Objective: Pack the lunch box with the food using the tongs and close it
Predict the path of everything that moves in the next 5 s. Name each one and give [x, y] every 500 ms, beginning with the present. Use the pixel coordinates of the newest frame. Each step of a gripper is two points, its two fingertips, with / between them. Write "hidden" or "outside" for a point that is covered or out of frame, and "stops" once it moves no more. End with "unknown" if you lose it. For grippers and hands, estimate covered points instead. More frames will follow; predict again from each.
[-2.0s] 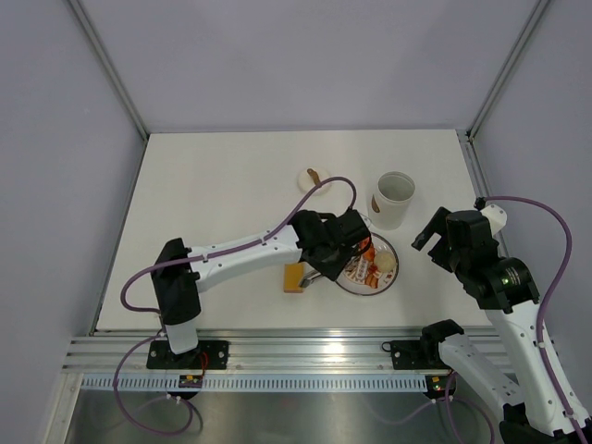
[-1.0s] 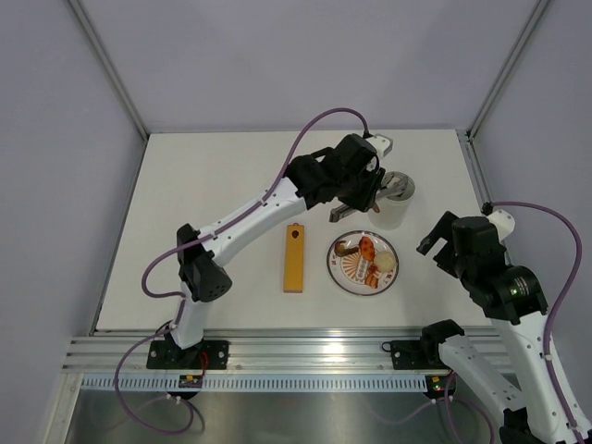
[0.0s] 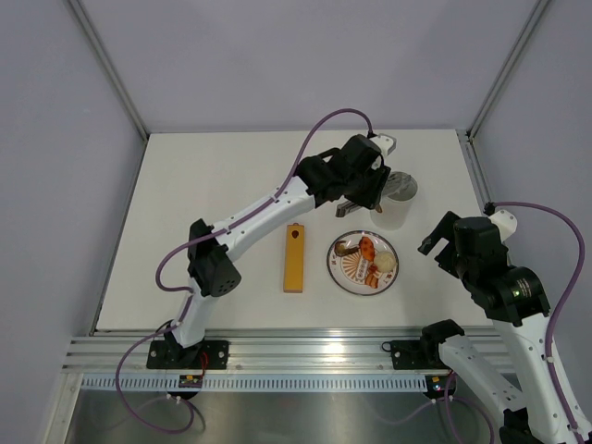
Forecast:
metal tongs: [374, 196] [342, 204] [315, 244] [314, 247] [315, 248] [318, 252] [319, 254] [322, 256] [324, 264] [327, 270] [332, 267]
brown drumstick: [346, 249] [346, 249] [346, 249] [346, 249] [346, 249] [348, 251] [349, 253] [349, 253] [350, 257] [353, 261] [352, 263]
left gripper: [369, 192]/[376, 206] [335, 203]/[341, 218] [311, 240]/[317, 254] [312, 242]/[318, 255] [312, 243]/[319, 256] [313, 247]/[320, 260] [315, 249]/[322, 262] [317, 253]/[325, 266] [320, 260]/[328, 273] [322, 266]/[330, 279] [328, 265]/[335, 277]

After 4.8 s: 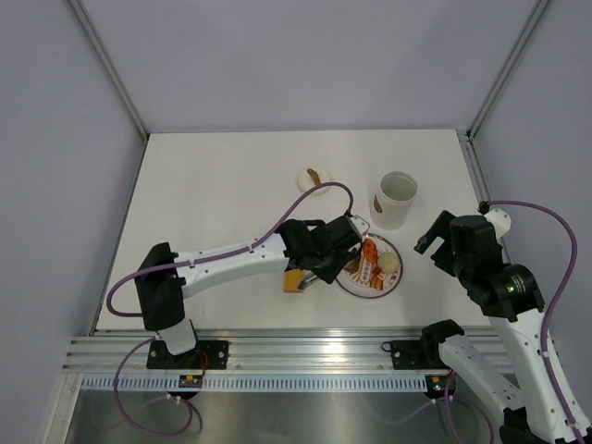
metal tongs: [329, 267] [336, 266] [339, 268] [339, 265] [345, 245] [365, 205] [376, 198] [379, 198] [366, 203] [349, 247] [345, 276]
brown drumstick: [352, 263] hidden hidden hidden hidden [396, 178] [401, 185] hidden hidden hidden hidden
left gripper: [325, 265]/[332, 277] [333, 265]/[340, 277] [335, 266]/[343, 277] [335, 262]/[343, 273] [341, 243]/[348, 253] [358, 207]/[364, 216] [369, 199]/[375, 209] [371, 197]/[377, 210] [357, 203]/[364, 217] [341, 244]/[347, 258] [338, 271]/[344, 285]

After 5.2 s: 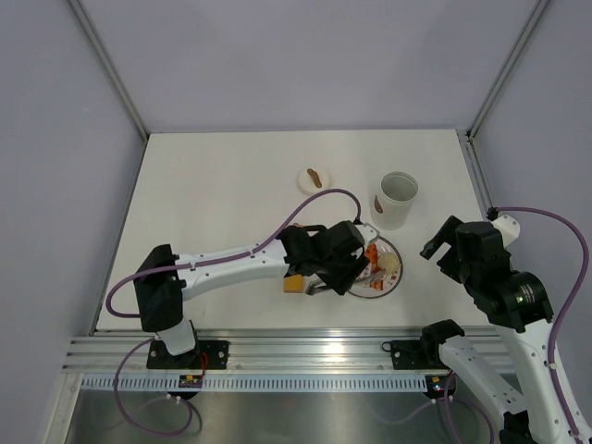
metal tongs: [346, 280] [349, 279] [350, 277] [341, 266] [351, 212] [369, 198] [369, 199] [359, 226] [344, 274] [347, 285] [351, 287]
small red sausage: [376, 271] [376, 271] [374, 267] hidden [385, 184] [397, 180] [395, 187] hidden hidden hidden hidden
left gripper: [339, 276]/[346, 290] [344, 277]/[351, 290] [345, 275]/[351, 286] [335, 266]/[341, 277] [343, 215]/[350, 226] [361, 201]/[367, 212] [364, 199]/[371, 211] [352, 224]/[359, 239] [339, 269]/[345, 284] [344, 281]/[350, 295] [348, 283]/[355, 296]

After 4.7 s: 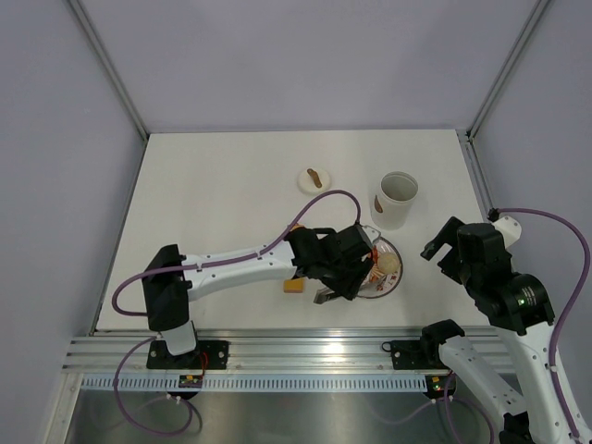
metal tongs: [350, 285] [351, 288] [347, 288] [346, 282] [346, 279] [344, 281] [343, 276] [351, 229] [365, 208] [370, 204] [372, 204]
striped bacon piece: [376, 277] [376, 277] [374, 272] [373, 265] [374, 264] hidden [373, 261] [378, 207] [390, 185] [393, 186] hidden
left gripper: [347, 281]/[353, 295] [349, 283]/[355, 296] [344, 283]/[351, 295] [343, 280]/[349, 292] [343, 278]/[350, 290] [341, 280]/[348, 291] [339, 275]/[346, 286] [345, 230]/[352, 240] [359, 208]/[366, 218] [366, 203]/[372, 214] [368, 202]/[375, 215]

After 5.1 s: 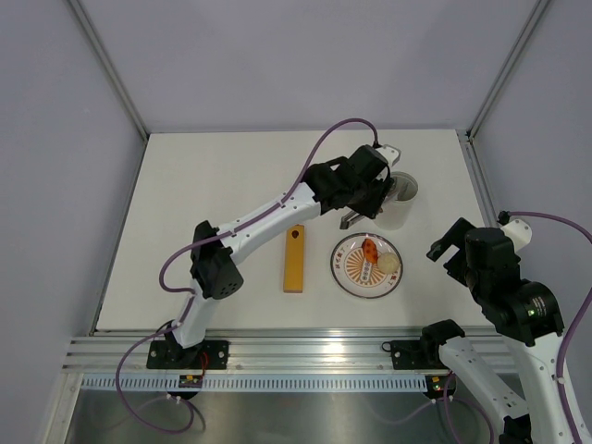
metal tongs: [372, 204] [365, 195] [335, 247] [342, 257] [345, 257] [347, 257] stops
left gripper: [368, 202]/[376, 216] [356, 196]/[363, 212] [330, 243]/[336, 256] [339, 250]/[345, 263] [340, 251]/[349, 264] [343, 251]/[351, 264] [344, 251]/[352, 264] stops

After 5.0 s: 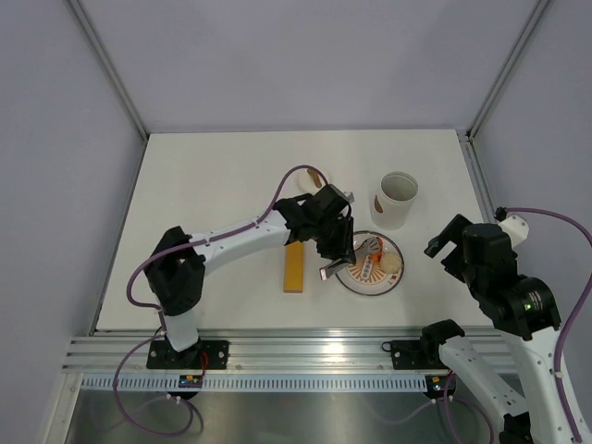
metal tongs: [351, 258] [350, 247] [355, 217] [362, 198] [366, 201] [368, 199] [370, 191] [304, 170] [238, 178] [228, 203] [231, 210]
orange chicken wing: [376, 249] [378, 237] [388, 201] [392, 180] [396, 185] [397, 189] hidden hidden hidden hidden hidden
left gripper: [347, 254]/[354, 264] [347, 244]/[353, 253] [352, 215]/[358, 224] [359, 195]/[365, 205] [363, 198]/[370, 207] [366, 195]/[373, 206] [367, 189]/[374, 199] [299, 178]/[307, 185] [232, 190]/[244, 193] [223, 212]/[237, 213] [220, 207]/[250, 205]

